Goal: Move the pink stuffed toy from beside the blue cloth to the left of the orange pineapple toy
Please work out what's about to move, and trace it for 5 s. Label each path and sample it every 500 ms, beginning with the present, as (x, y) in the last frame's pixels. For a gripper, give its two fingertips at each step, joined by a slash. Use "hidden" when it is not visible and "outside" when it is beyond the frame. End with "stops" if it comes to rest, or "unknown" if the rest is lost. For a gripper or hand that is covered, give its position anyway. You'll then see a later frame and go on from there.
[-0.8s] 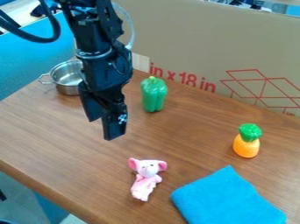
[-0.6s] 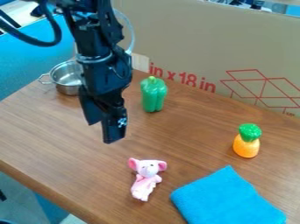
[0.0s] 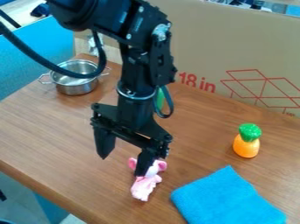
pink stuffed toy: (147, 178) (147, 177) (149, 173) (149, 173) (149, 173) (146, 171) (152, 157) (170, 124) (203, 94) (206, 118) (209, 125)
black robot gripper: (104, 159)/(139, 175) (110, 167)/(145, 182) (119, 169)/(154, 182) (121, 170)/(156, 182) (122, 179)/(157, 191) (128, 184)/(151, 192) (137, 172)/(151, 177) (151, 135)/(158, 139) (185, 103)/(190, 107) (188, 129)/(194, 132) (190, 134)/(198, 139)

